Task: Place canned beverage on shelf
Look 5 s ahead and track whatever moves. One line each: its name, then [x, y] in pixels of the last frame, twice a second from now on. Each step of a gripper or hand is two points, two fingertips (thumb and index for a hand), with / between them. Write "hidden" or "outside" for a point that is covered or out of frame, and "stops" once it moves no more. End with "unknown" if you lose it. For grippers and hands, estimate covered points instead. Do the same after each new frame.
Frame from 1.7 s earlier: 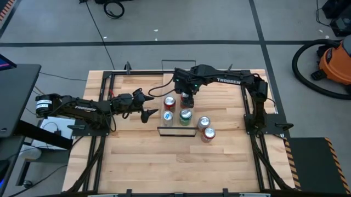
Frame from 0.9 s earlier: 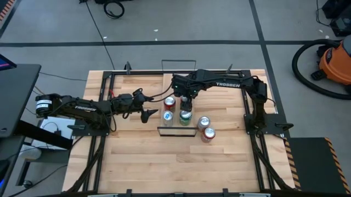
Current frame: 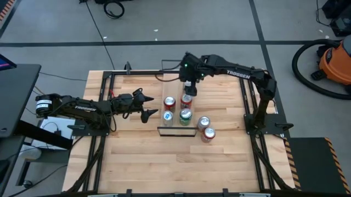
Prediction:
robot's right gripper: [184, 90]/[186, 78] [187, 90]/[186, 78] [187, 88]/[189, 78] [186, 87]/[191, 78] [185, 88]/[191, 79] [184, 86]/[190, 75] [185, 82]/[190, 71] [187, 86]/[190, 77] [186, 89]/[190, 80] [188, 85]/[192, 76] [196, 92]/[200, 80]

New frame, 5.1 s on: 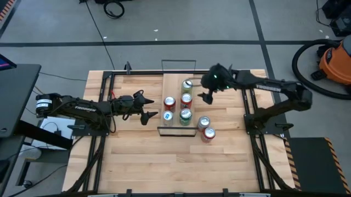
silver can: [203, 124] [203, 124] [203, 124] [204, 119] [204, 112] [204, 107] [205, 105] stops
robot's left gripper: [154, 102]/[158, 113] [154, 102]/[158, 112] [154, 102]/[158, 112] [154, 102]/[158, 112] [154, 103]/[158, 113] [155, 104]/[158, 114] [155, 104]/[158, 114] [155, 105]/[158, 116] [152, 108]/[155, 120] stops
robot's right gripper: [197, 95]/[201, 84] [201, 107]/[203, 94] [203, 126]/[200, 112] [203, 126]/[201, 113] [200, 120]/[202, 107] [201, 106]/[208, 96] [200, 100]/[208, 90] [206, 105]/[210, 92] [207, 104]/[209, 91] [207, 106]/[207, 94] [208, 107]/[207, 96]

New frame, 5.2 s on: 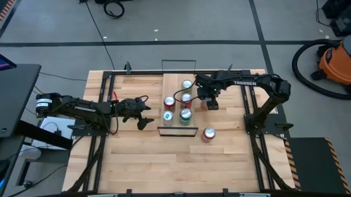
silver can: [206, 102] [203, 86] [196, 74] [192, 74] [189, 74] stops
human hand: outside outside outside [217, 191]/[222, 182] [213, 188]/[218, 179] [212, 187]/[216, 178] [211, 187]/[215, 177] [210, 186]/[213, 176] [213, 187]/[217, 177] [215, 188]/[220, 178] outside
robot's right gripper: [209, 105]/[208, 95] [205, 87]/[207, 76] [199, 79]/[201, 68] [193, 78]/[196, 68] [190, 80]/[192, 70] [189, 80]/[191, 70] [190, 81]/[192, 71] [188, 79]/[189, 70] [188, 80]/[190, 70] [195, 81]/[197, 71] [201, 100]/[203, 89]

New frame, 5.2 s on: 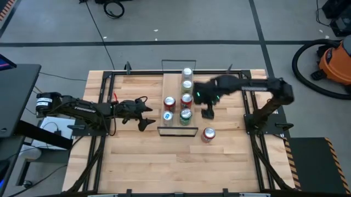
red soda can: [208, 135] [208, 135] [208, 135] [204, 140] [203, 142] [203, 142] [203, 142] hidden hidden hidden [196, 85]
robot's left gripper: [153, 110]/[156, 121] [149, 129]/[150, 140] [150, 139]/[149, 151] stops
robot's right gripper: [203, 113]/[204, 101] [214, 139]/[214, 125] [216, 139]/[216, 126] [213, 152]/[212, 139] [211, 147]/[211, 134] [205, 146]/[205, 132] [202, 146]/[203, 131] [202, 149]/[202, 135] [208, 143]/[208, 130] [205, 114]/[207, 101] [193, 92]/[195, 78]

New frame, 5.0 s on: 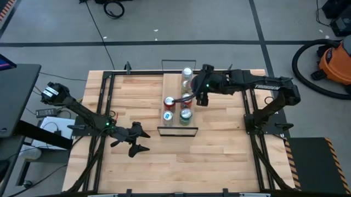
red soda can: [196, 85] [177, 83] [171, 85] [171, 87] stops
robot's left gripper: [150, 138]/[150, 150] [151, 136]/[150, 148] [149, 131]/[150, 144] [147, 123]/[150, 136] [147, 123]/[150, 135] [147, 123]/[150, 135] [147, 123]/[150, 135] [147, 123]/[150, 135] [147, 117]/[151, 129] [145, 110]/[148, 123] [142, 105]/[147, 118]
robot's right gripper: [193, 92]/[195, 78] [178, 87]/[179, 74] [171, 88]/[171, 77] [170, 93]/[170, 82] [171, 95]/[171, 85] [170, 96]/[170, 85] [170, 96]/[170, 85] [173, 94]/[173, 82] [173, 88]/[173, 75] [179, 91]/[181, 78] [189, 97]/[192, 84]

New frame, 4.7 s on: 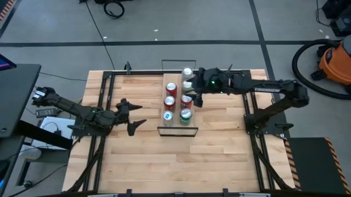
robot's left gripper: [143, 107]/[147, 120] [141, 104]/[146, 117] [138, 102]/[143, 115] [142, 103]/[146, 117] [140, 103]/[145, 116] [144, 107]/[149, 120] [144, 107]/[149, 121] [139, 105]/[144, 118] [140, 102]/[144, 116] [139, 98]/[143, 109] [138, 98]/[144, 110]
robot's right gripper: [184, 94]/[186, 81] [193, 98]/[197, 86] [208, 104]/[210, 92] [212, 104]/[212, 94] [218, 102]/[219, 92] [218, 107]/[218, 96] [219, 105]/[219, 94] [220, 100]/[221, 90] [220, 99]/[222, 89] [219, 100]/[221, 90] [218, 102]/[220, 92]

